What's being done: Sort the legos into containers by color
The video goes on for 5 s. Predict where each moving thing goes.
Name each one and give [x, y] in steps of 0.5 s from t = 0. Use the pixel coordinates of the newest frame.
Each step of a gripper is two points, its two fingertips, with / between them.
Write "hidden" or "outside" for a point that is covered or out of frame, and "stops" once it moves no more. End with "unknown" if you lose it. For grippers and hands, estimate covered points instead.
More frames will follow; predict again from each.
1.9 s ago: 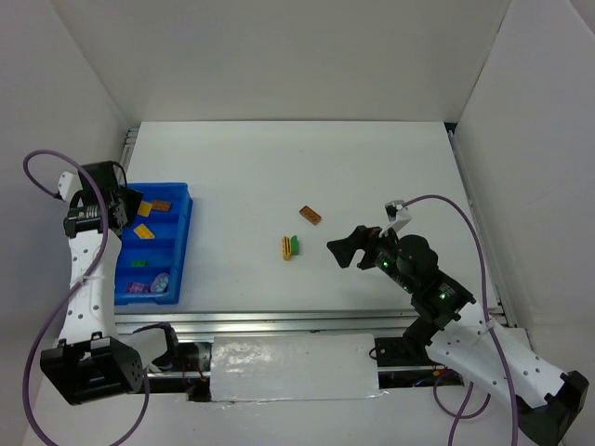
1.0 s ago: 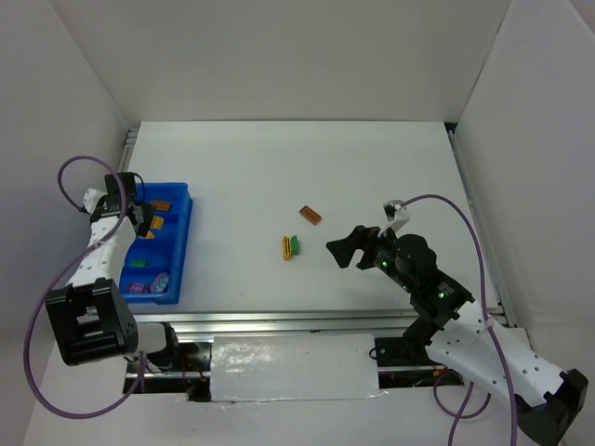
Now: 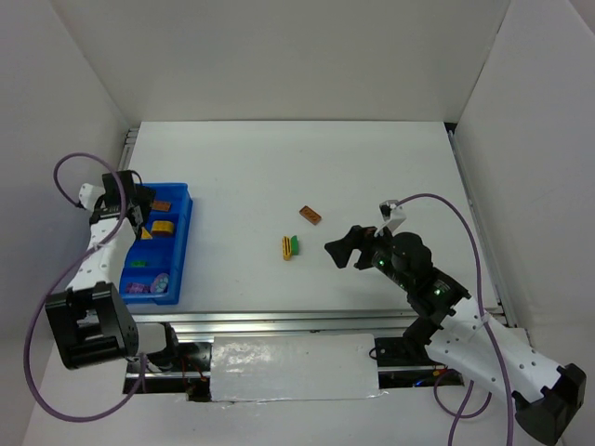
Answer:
yellow brick with black stripes: [286, 247] [286, 247] [286, 247] [286, 247] [286, 247] hidden [308, 260] hidden hidden hidden [313, 254]
rounded green brick: [295, 245] [295, 245] [295, 245] [295, 245] [295, 245] hidden [311, 268] hidden hidden hidden [314, 265]
robot's left gripper: [138, 226]/[148, 198] [209, 175]/[236, 159] [273, 227]/[302, 227] [277, 244]/[297, 244] [281, 247]/[296, 247] [291, 241]/[302, 252] [312, 256]/[316, 275] [315, 257]/[319, 276] [318, 257]/[322, 276] [316, 259]/[321, 277] [317, 247]/[327, 283]
robot's right gripper: [327, 244]/[352, 241] [331, 239]/[358, 237] [339, 239]/[365, 240] [339, 242]/[365, 242] [337, 243]/[363, 244] [331, 227]/[354, 227] [316, 254]/[334, 253] [310, 268]/[326, 264] [312, 264]/[322, 262] [310, 267]/[318, 264] [309, 272]/[314, 265]

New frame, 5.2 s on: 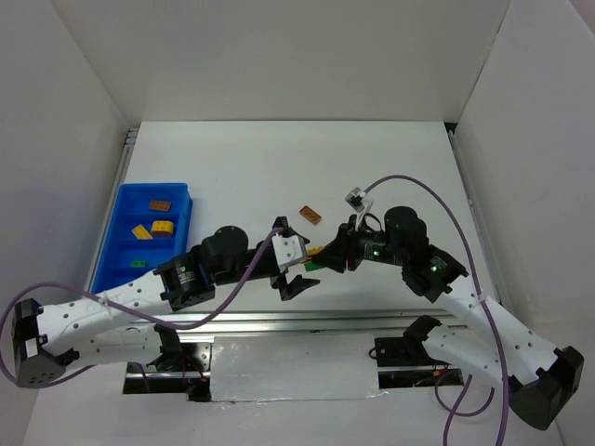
yellow brick with black stripes: [313, 254] [314, 241] [308, 254] [308, 256] [307, 257] [306, 257] [305, 261] [305, 263] [305, 260] [302, 255] [302, 249]
rounded green brick: [314, 265] [319, 251] [315, 264] [316, 267] [315, 268] [313, 269] [313, 272] [314, 274] [315, 269] [313, 260] [313, 253]
robot's left gripper: [311, 244]/[320, 281] [269, 205]/[291, 225] [298, 247]/[299, 272] [310, 260]/[311, 275] [310, 261]/[311, 270] [310, 260]/[312, 273] [309, 256]/[311, 273] [310, 257]/[312, 271] [311, 263]/[311, 267] [306, 249]/[307, 258] [307, 243]/[308, 251]
robot's right gripper: [313, 257]/[319, 252] [318, 245]/[322, 237] [314, 257]/[313, 249] [311, 261]/[309, 252] [310, 263]/[309, 254] [309, 264]/[307, 255] [310, 268]/[309, 259] [311, 268]/[310, 259] [312, 267]/[311, 257] [309, 268]/[308, 245] [313, 261]/[310, 240]

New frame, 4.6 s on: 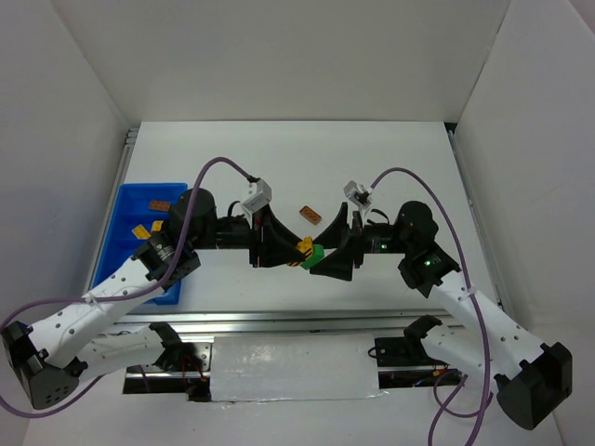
yellow brick with black stripes: [300, 252] [302, 249] [295, 240] [237, 207] [156, 220] hidden hidden hidden [140, 226] stops
rounded green brick: [311, 256] [313, 253] [313, 254] [315, 251] [318, 245] [318, 248] [318, 252] [317, 250] stops
robot's left gripper: [305, 247]/[306, 256] [307, 243]/[308, 251] [304, 241]/[306, 249] [274, 213]/[278, 219] [149, 227]/[155, 219] [131, 218]/[134, 209] [134, 227]/[137, 218] [131, 232]/[139, 204] [209, 182]/[227, 169] [289, 221]/[289, 243] [310, 246]/[310, 262]
robot's right gripper: [310, 268]/[309, 245] [313, 259]/[310, 240] [308, 254]/[307, 243] [309, 256]/[309, 246] [311, 246]/[315, 238] [313, 251]/[316, 242] [311, 253]/[314, 244] [310, 255]/[313, 246] [309, 243]/[313, 237] [309, 248]/[309, 241] [310, 250]/[309, 242]

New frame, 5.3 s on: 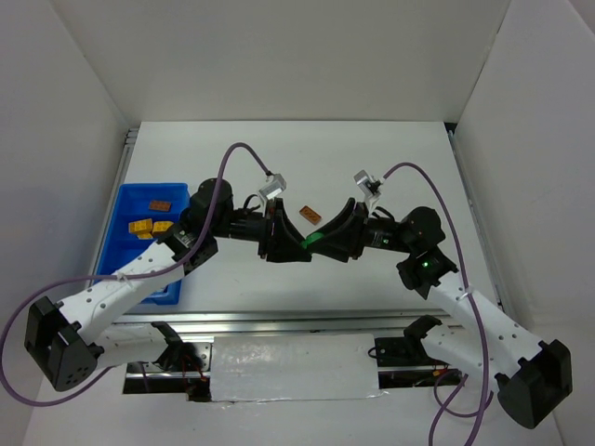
rounded green brick: [313, 242] [314, 240] [268, 190] [175, 171] [153, 181] [151, 189] [152, 195] [152, 196] [151, 197] [149, 197] hidden
robot's left gripper: [312, 249]/[312, 258] [313, 248]/[313, 256] [273, 202]/[279, 205] [171, 177]/[182, 173] [152, 196]/[162, 189] [151, 203]/[161, 196] [152, 208]/[162, 201] [152, 209]/[162, 203] [151, 210]/[161, 203] [145, 215]/[155, 207] [127, 251]/[135, 240]
robot's right gripper: [307, 246]/[306, 238] [306, 251]/[306, 230] [338, 215]/[352, 205] [337, 224]/[358, 223] [340, 225]/[362, 224] stops

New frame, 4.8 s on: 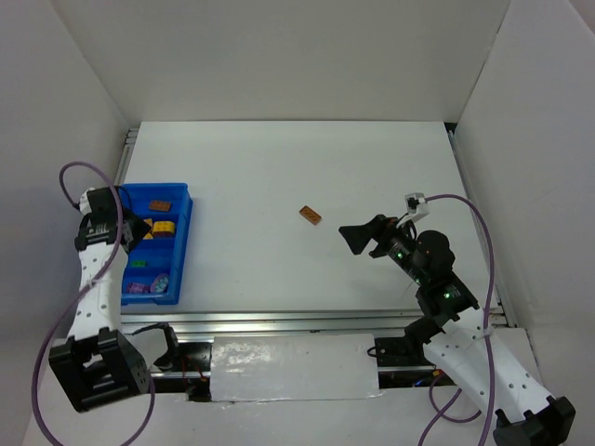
robot's left gripper: [135, 239]/[144, 229] [128, 257]/[136, 246] [129, 258]/[137, 247] [129, 258]/[137, 246] [134, 255]/[142, 244] [147, 262]/[153, 252] [141, 265]/[154, 238] [138, 253]/[153, 225] [169, 223]/[195, 211] [171, 232]/[197, 223] [172, 232]/[199, 223]
robot's right gripper: [342, 227]/[364, 225] [342, 227]/[364, 225] [342, 227]/[364, 225] [342, 227]/[364, 225] [341, 227]/[363, 226] [340, 228]/[362, 226] [341, 228]/[363, 226] [336, 229]/[358, 228] [312, 217]/[340, 216] [306, 220]/[329, 212] [306, 222]/[313, 219]

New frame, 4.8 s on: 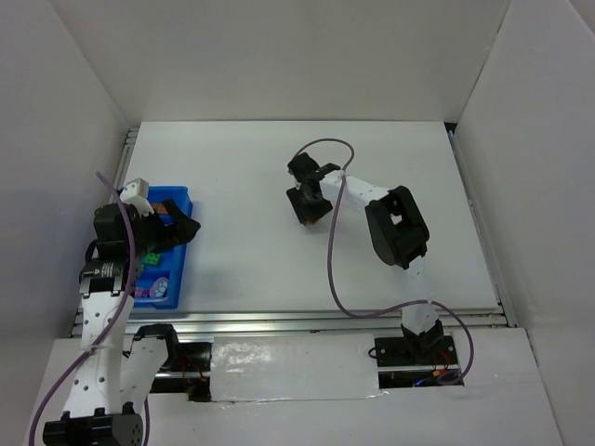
flat brown brick: [311, 215] [297, 222] [283, 230] [272, 237] [266, 240] [260, 225] [213, 197] [139, 196] hidden hidden [150, 198]
robot's left gripper: [172, 232]/[198, 223] [173, 231]/[200, 223] [207, 226]/[225, 226] [248, 230]/[254, 243] [267, 232]/[271, 242] [272, 232]/[274, 236] [181, 171]/[192, 166] [120, 195]/[128, 185] [127, 193]/[134, 184] [134, 195]/[141, 186] [135, 193]/[142, 185]
robot's right gripper: [305, 223]/[321, 216] [304, 226]/[314, 223] [285, 244]/[292, 241] [274, 251]/[275, 248] [270, 255]/[269, 251] [269, 258]/[269, 247] [304, 237]/[318, 229] [315, 243]/[334, 234] [316, 246]/[335, 237] [320, 245]/[340, 236] [320, 245]/[340, 237]

